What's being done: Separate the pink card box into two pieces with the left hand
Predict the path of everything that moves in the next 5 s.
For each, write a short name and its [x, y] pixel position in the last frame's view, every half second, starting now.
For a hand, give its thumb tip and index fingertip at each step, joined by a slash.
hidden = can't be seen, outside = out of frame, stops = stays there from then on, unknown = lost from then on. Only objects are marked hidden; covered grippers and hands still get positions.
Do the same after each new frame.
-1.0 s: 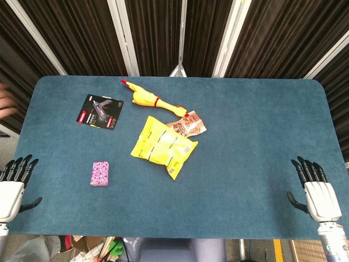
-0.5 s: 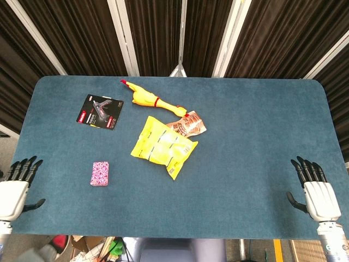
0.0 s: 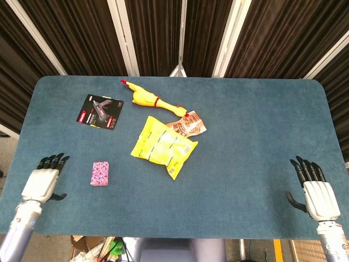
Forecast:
pink patterned card stack: [100, 174] [100, 174] [100, 174] [100, 173] [101, 173] [98, 169] [81, 172] [79, 176] stops
pink patterned card stack: [100, 174] [100, 174] [100, 174] [100, 174] [101, 174] [98, 170] [81, 173] [79, 177] stops
left robot hand: [67, 194]/[69, 156] [87, 191]/[91, 157] [92, 188]/[97, 157] [98, 188]/[103, 158] [98, 187]/[103, 159] [96, 182]/[100, 156] [80, 186]/[83, 160] [77, 189]/[81, 163] stops

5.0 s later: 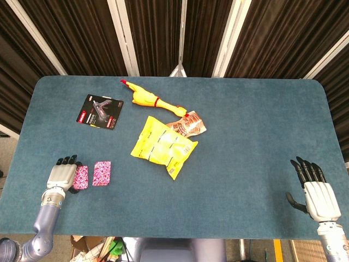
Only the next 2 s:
pink patterned card stack: [80, 177] [85, 176] [108, 176] [122, 175] [126, 174]
left robot hand: [79, 191]/[82, 164] [83, 189]/[87, 162] [104, 189]/[111, 162] [118, 189]/[125, 161] [120, 188]/[126, 155]

